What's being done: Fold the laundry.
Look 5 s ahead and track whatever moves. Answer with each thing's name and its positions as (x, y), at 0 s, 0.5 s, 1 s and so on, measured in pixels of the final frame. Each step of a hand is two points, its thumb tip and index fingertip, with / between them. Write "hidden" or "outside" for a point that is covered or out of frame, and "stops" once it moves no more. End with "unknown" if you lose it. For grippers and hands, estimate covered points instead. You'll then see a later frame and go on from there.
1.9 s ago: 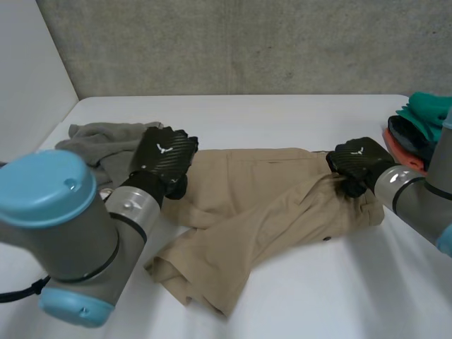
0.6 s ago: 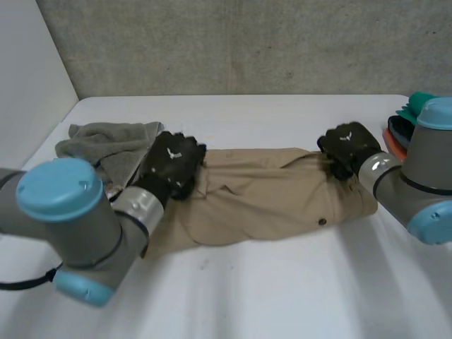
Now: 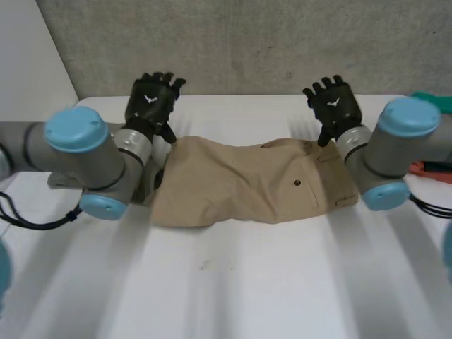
khaki shorts: (251, 182) (244, 182) (246, 191) (247, 198) (247, 200) (247, 202) (245, 202) (239, 189) (305, 142) (435, 78) (433, 96)
left robot hand: (173, 141)/(184, 81) (177, 179)/(191, 115) (175, 161)/(187, 91) (178, 149)/(189, 76) (198, 165)/(214, 98) (218, 181)/(239, 120) (238, 178)/(278, 109) (240, 173)/(281, 103) (237, 168)/(276, 95) (239, 157)/(280, 77) (256, 152)/(305, 61)
right robot hand: (321, 145)/(304, 90) (345, 199)/(335, 179) (289, 200)/(257, 162) (251, 198)/(203, 146) (283, 187)/(246, 132) (315, 176)/(288, 119) (289, 235)/(250, 176) (278, 201)/(252, 159) (275, 169)/(259, 143) outside outside

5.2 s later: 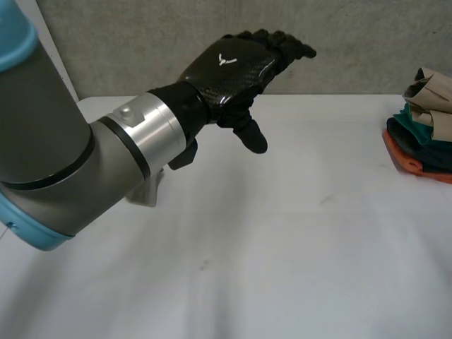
gray towel: (109, 160) (109, 160) (152, 143) (224, 173) (280, 221) (281, 202) (289, 199) (299, 201) (297, 196) (275, 180) (264, 183)
left robot hand: (263, 150)/(315, 54) (140, 95)/(158, 7) (165, 113)/(182, 58) (204, 159)/(227, 108) (190, 201)/(221, 144) (175, 171)/(195, 137) (191, 174)/(208, 145) (210, 188)/(228, 160) (207, 182)/(223, 152) (172, 145)/(182, 113) (161, 163)/(171, 126)
right robot hand: outside (352, 119)/(324, 49) (351, 179)/(317, 115) (354, 216)/(321, 154) (343, 244)/(313, 181) (347, 192)/(332, 159) (351, 176)/(339, 150) (354, 176)/(339, 150) (360, 152)/(343, 128) (373, 95)/(355, 74) (367, 146)/(349, 125)

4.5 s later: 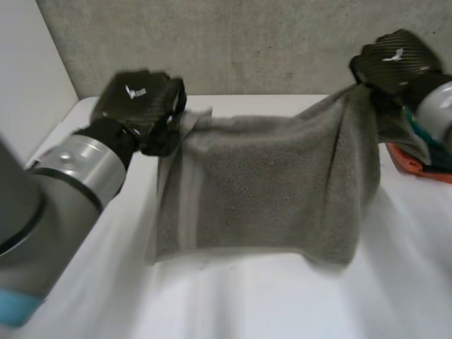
gray towel: (275, 180) (264, 183) (253, 187) (243, 188) (262, 175) (289, 170) (284, 180) (289, 171) (270, 179) (250, 187) (244, 174)
left robot hand: (172, 145)/(182, 113) (161, 163)/(171, 126) (151, 182)/(160, 139) (147, 203)/(156, 156) (168, 226)/(178, 183) (159, 204)/(166, 174) (152, 177)/(155, 158) (199, 211)/(201, 191) (171, 190)/(175, 169) (131, 165)/(138, 142) (123, 176)/(130, 154)
right robot hand: (373, 95)/(355, 74) (367, 146)/(349, 125) (361, 197)/(343, 175) (351, 226)/(334, 204) (327, 147)/(314, 125) (323, 84)/(314, 62) (334, 86)/(325, 65) (331, 76)/(322, 56) (347, 114)/(334, 95) (363, 155)/(348, 138) (362, 166)/(349, 150)

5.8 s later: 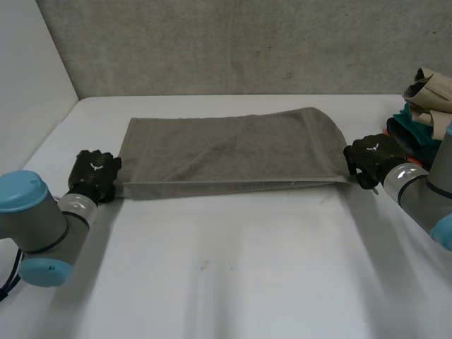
gray towel: (234, 154) (242, 196) (247, 192) (247, 190) (246, 187) (244, 184) (242, 181) (273, 188) (291, 194) (241, 193) (257, 196)
left robot hand: (111, 195)/(119, 173) (86, 231)/(105, 200) (122, 161)/(133, 136) (137, 168)/(148, 142) (141, 170)/(150, 134) (142, 171)/(150, 123) (143, 171)/(149, 112) (140, 172)/(146, 107) (138, 173)/(144, 104) (147, 171)/(154, 102) (172, 176)/(181, 107)
right robot hand: (361, 182)/(350, 168) (400, 218)/(375, 199) (386, 174)/(364, 147) (370, 170)/(355, 139) (370, 179)/(356, 145) (374, 192)/(359, 154) (378, 204)/(363, 163) (412, 188)/(399, 153) (397, 179)/(379, 147) (230, 217)/(189, 174) (327, 217)/(309, 189)

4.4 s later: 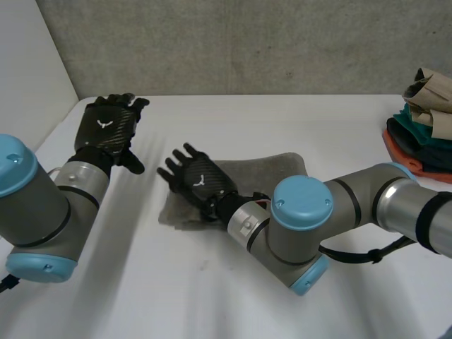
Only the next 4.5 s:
khaki shorts: (433, 104) (433, 104) (433, 104) (433, 104) (433, 104) (433, 104) (433, 104) (433, 104) (433, 108) (434, 123)
gray towel: (237, 192) (258, 196) (251, 199) (244, 202) (238, 203) (233, 200) (228, 197) (335, 85) (444, 66) (442, 90)
left robot hand: (142, 171)/(148, 102) (169, 172)/(179, 102) (184, 192)/(192, 128) (199, 213)/(205, 155) (213, 225)/(222, 172) (219, 205)/(249, 152) (226, 184)/(277, 132) (231, 178)/(277, 105) (232, 182)/(274, 100) (232, 185)/(275, 105)
right robot hand: (205, 218)/(158, 170) (331, 216)/(313, 191) (312, 218)/(292, 183) (293, 220)/(272, 176) (276, 222)/(253, 172) (263, 222)/(240, 180) (251, 222)/(227, 189) (361, 93)/(341, 67) outside outside

